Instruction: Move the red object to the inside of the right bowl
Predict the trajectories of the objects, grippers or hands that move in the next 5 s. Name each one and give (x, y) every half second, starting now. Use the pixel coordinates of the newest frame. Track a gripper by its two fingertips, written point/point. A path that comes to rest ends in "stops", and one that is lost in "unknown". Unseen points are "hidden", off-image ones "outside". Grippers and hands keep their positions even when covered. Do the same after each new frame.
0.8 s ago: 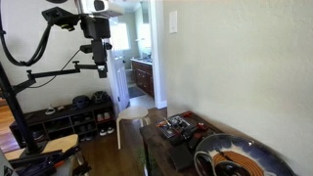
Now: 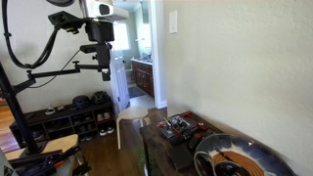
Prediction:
gripper: (108, 80)/(108, 75) (132, 88)/(129, 82) (158, 93)/(152, 88) (159, 94)/(152, 88) (165, 97)/(159, 91) (180, 105)/(175, 98) (186, 108)/(183, 101) (186, 109)/(184, 101) (185, 111)/(185, 102) (192, 117)/(192, 107) (196, 123)/(198, 113)

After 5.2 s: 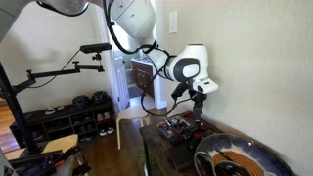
small shiny red object: (202, 127) (202, 127) (202, 127) (203, 126) (205, 122) (207, 117) (212, 119) (219, 127) (220, 137) (221, 147) (219, 151)
gripper: (199, 125)/(201, 114) (203, 128)/(205, 118) (204, 131)/(205, 122) (205, 131)/(206, 126) (206, 128)/(207, 124) (208, 122)/(209, 117) (217, 122)/(218, 117) (223, 134)/(225, 128) (223, 145)/(226, 139) (224, 153)/(227, 146) (221, 156)/(225, 147)

